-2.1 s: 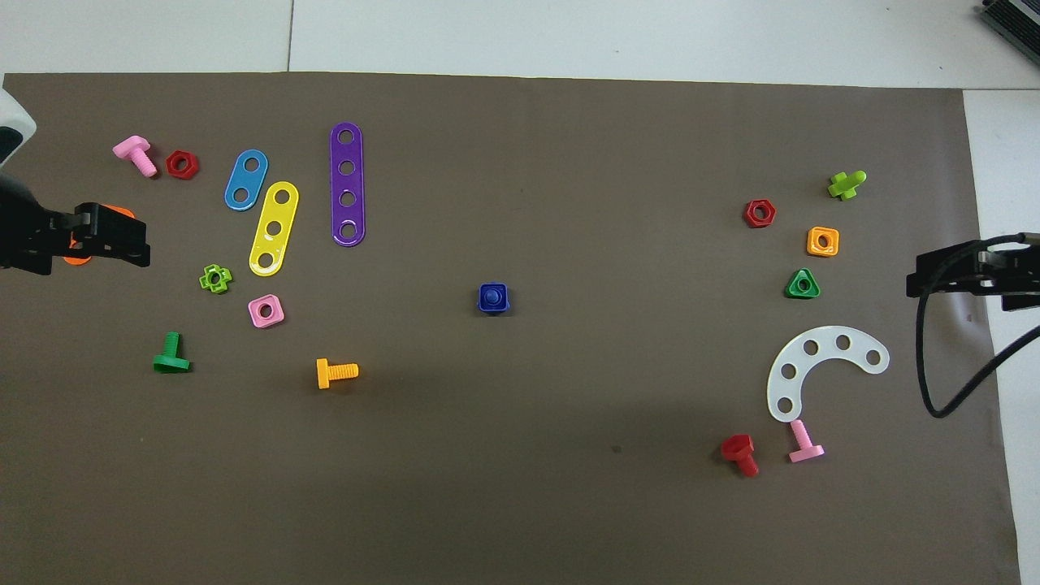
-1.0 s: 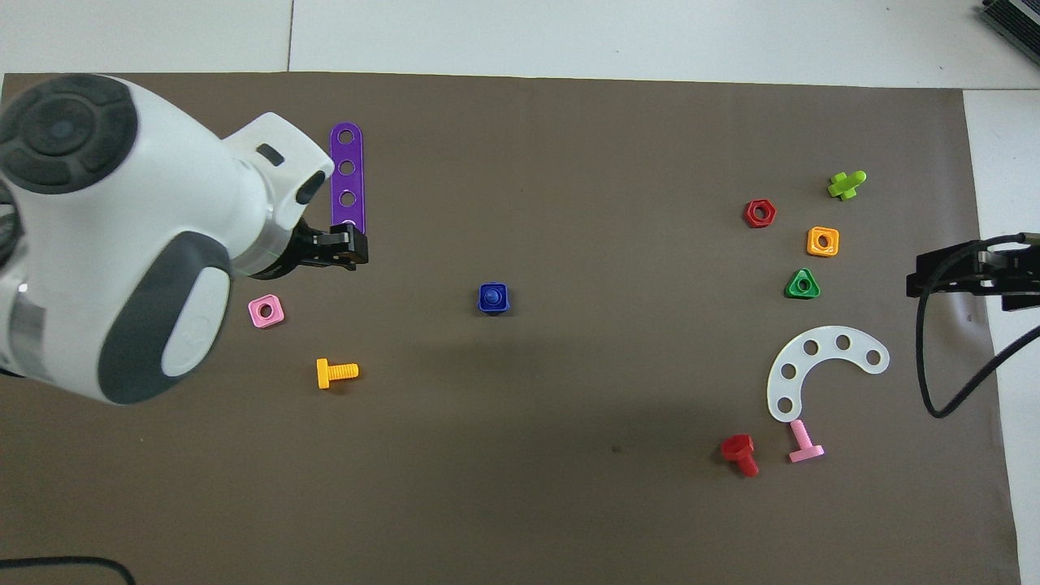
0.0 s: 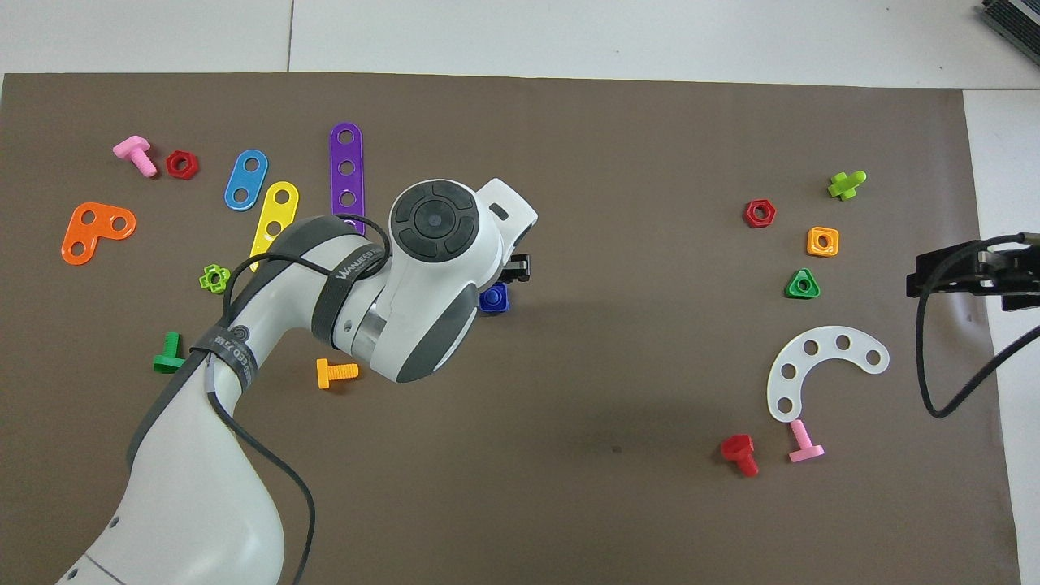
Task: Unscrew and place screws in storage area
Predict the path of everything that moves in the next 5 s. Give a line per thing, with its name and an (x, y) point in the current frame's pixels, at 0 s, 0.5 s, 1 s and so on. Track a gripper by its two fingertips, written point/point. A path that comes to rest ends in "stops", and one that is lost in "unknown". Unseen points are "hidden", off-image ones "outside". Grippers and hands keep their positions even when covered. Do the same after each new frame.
robot's left gripper: (505, 273)/(454, 275) (511, 267)/(454, 268) (521, 289)/(465, 287) (519, 297)/(468, 293) (514, 299)/(471, 296) (513, 297)/(474, 295) (510, 298)/(476, 295) stops

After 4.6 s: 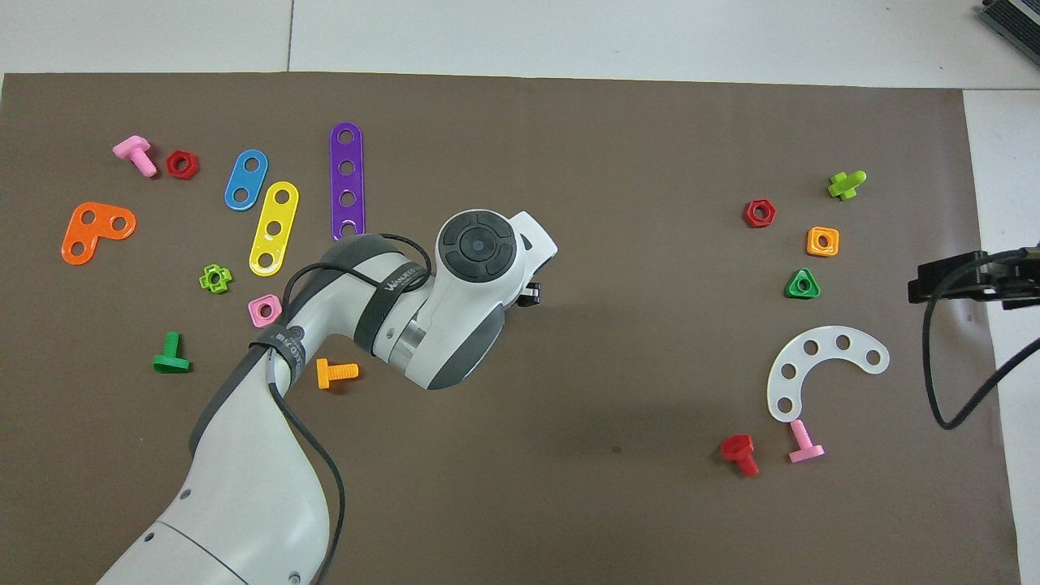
blue square nut: hidden hidden (401, 253) (362, 260) (331, 275) (330, 286) stops
robot's left gripper: (505, 297)/(476, 295) (503, 291)/(474, 289) (464, 257)/(433, 256) (363, 253)/(335, 248) (340, 285)/(312, 278) (331, 271)/(274, 260) (225, 216)/(154, 213) (132, 211)/(47, 210) (136, 228)/(50, 227) (147, 263)/(64, 264) (135, 265)/(52, 268)
robot's right gripper: (1006, 297)/(917, 291) (1015, 296)/(925, 291) (1015, 279)/(925, 274) (976, 278)/(888, 275) (771, 251)/(692, 246) (602, 253)/(536, 246) (523, 270)/(463, 266) (509, 284)/(471, 283) (510, 292)/(481, 291) (502, 292)/(486, 291) (503, 282)/(491, 282)

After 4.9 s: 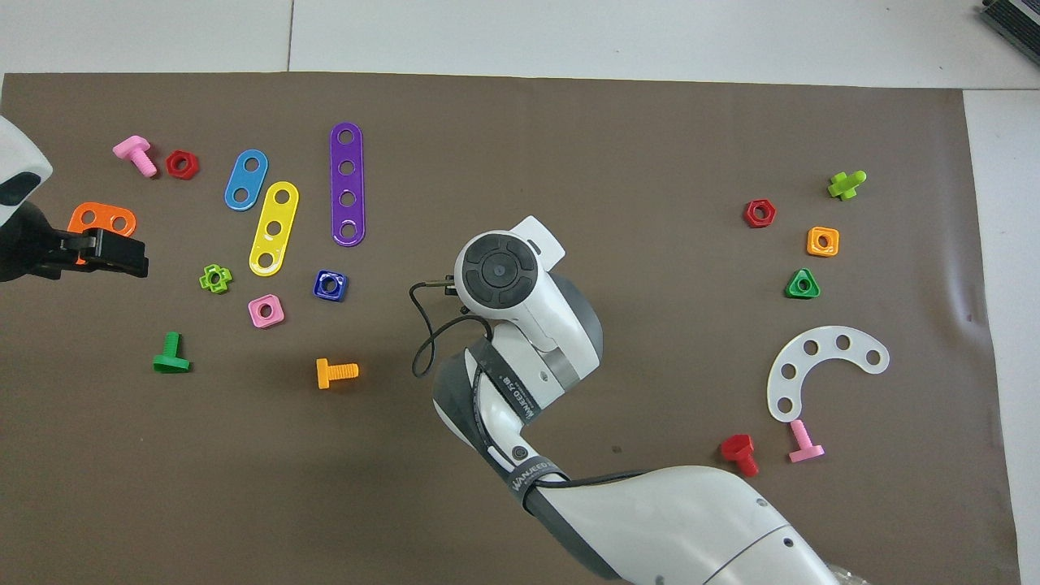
blue triangular-head screw: hidden hidden (728, 237) (736, 258) (740, 267) stops
robot's right gripper: (501, 288)/(489, 287) (612, 208)/(599, 206) (732, 219)/(720, 218) (748, 251)/(737, 251) (751, 260)/(739, 260) (794, 244)/(741, 241) (916, 245)/(842, 231) (1001, 277)/(911, 263) (1009, 286)/(919, 270) stops

